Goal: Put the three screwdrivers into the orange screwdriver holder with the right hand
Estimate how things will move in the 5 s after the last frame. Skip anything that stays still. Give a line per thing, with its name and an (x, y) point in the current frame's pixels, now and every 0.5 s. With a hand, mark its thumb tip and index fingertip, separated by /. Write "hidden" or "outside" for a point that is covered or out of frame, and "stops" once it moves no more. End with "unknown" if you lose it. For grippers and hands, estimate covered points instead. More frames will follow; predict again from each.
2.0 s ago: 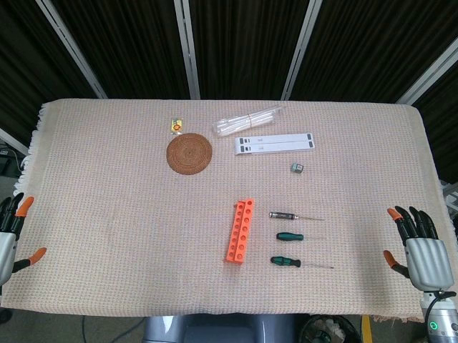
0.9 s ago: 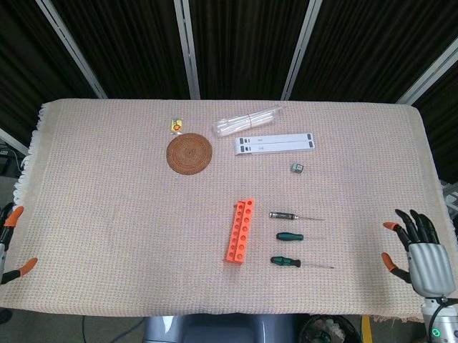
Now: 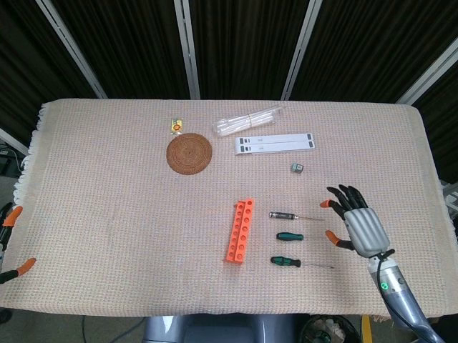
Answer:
black and silver screwdriver: (290, 216) (290, 216) (290, 216) (290, 216) (290, 216) (290, 215) (288, 211) (271, 205) (263, 198) (257, 207) (239, 235)
left robot hand: (34, 259)/(21, 207) (33, 258)/(19, 207) (31, 257)/(17, 205) (30, 257)/(16, 205) (31, 257)/(17, 205) (33, 257)/(18, 205) (33, 257)/(20, 206) (38, 257)/(26, 205) (42, 258)/(32, 206) stops
right robot hand: (327, 232)/(321, 205) (289, 224)/(282, 204) (280, 221)/(274, 206) (278, 220)/(272, 209) (277, 220)/(273, 212) (279, 220)/(275, 212) (277, 216)/(273, 209) (270, 208)/(268, 197) (264, 200)/(263, 188) (259, 208)/(258, 196) (243, 236)/(239, 226)

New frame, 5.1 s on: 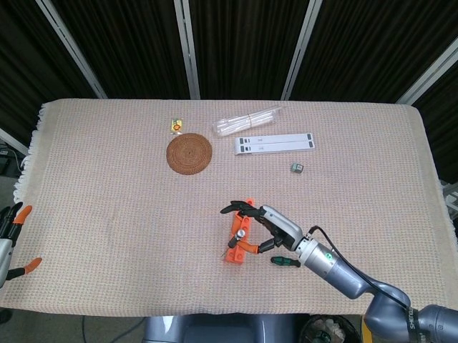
black and silver screwdriver: (235, 241) (243, 242) (250, 242) (251, 243) (246, 248) (241, 252) stops
right robot hand: (239, 243)/(234, 232) (246, 245)/(240, 234) (252, 245)/(247, 233) (254, 246)/(248, 235) (248, 251)/(242, 240) (242, 256)/(237, 245) (241, 260)/(235, 247) (238, 260)/(234, 247) (237, 258)/(233, 245) (242, 271)/(225, 217) (262, 251)/(249, 204)

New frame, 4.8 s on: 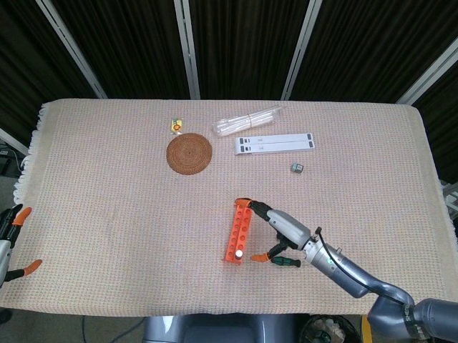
short green screwdriver: (293, 237) (293, 237) (293, 237) (293, 237) (293, 237) (295, 235) (295, 233) (285, 219) (272, 207) (257, 212) (246, 214)
right robot hand: (252, 258)/(237, 202) (278, 241)/(267, 208) (296, 237)/(287, 219) (291, 241)/(284, 227) (291, 242)/(286, 231) (293, 240)/(287, 231) (293, 238)/(288, 228) (283, 225)/(281, 212) (270, 213)/(274, 195) (257, 219)/(259, 200) (245, 219)/(248, 202)

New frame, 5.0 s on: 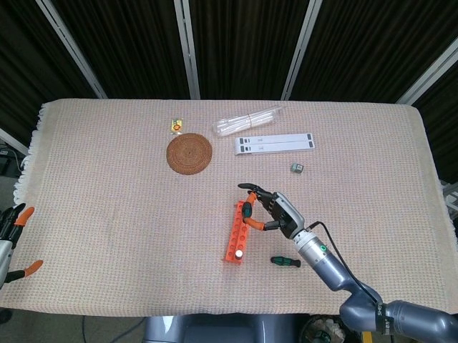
short green screwdriver: (246, 214) (243, 218) (242, 222) (241, 227) (231, 235) stops
right robot hand: (245, 219)/(248, 202) (243, 224)/(245, 207) (241, 228)/(244, 211) (241, 233)/(242, 216) (240, 237)/(238, 216) (251, 227)/(246, 206) (280, 227)/(273, 207) (302, 240)/(290, 218) (303, 263)/(288, 239) (295, 274)/(278, 251) (290, 267)/(276, 245)

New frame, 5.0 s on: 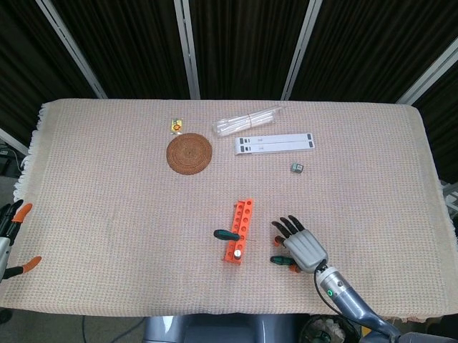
long green and black screwdriver: (291, 262) (289, 252) (288, 249) (288, 246) (288, 243) (288, 244) (289, 245) (288, 246) (283, 244) (273, 228) (268, 205)
left robot hand: (40, 257)/(32, 204) (41, 258)/(33, 204) (42, 258)/(33, 204) (43, 257)/(34, 204) (44, 257)/(35, 204) (43, 257)/(34, 204) (43, 257)/(34, 205) (43, 257)/(34, 205) (44, 258)/(36, 205) (50, 259)/(44, 206) (51, 262)/(47, 209)
right robot hand: (290, 267)/(276, 245) (288, 257)/(274, 240) (286, 253)/(275, 241) (286, 250)/(278, 239) (285, 249)/(277, 239) (283, 251)/(273, 244) (283, 252)/(273, 244) (283, 254)/(273, 246) (278, 252)/(273, 242) (270, 234)/(271, 220) (264, 210)/(269, 193)

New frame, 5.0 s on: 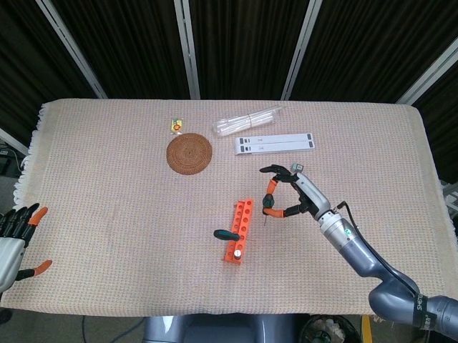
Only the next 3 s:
long green and black screwdriver: (268, 205) (255, 199) (251, 200) (250, 206) (245, 215) (240, 215) (234, 216)
right robot hand: (264, 210)/(269, 193) (252, 204)/(257, 186) (247, 205)/(252, 188) (247, 211)/(251, 196) (243, 221)/(243, 206) (240, 221)/(237, 204) (242, 217)/(235, 192)

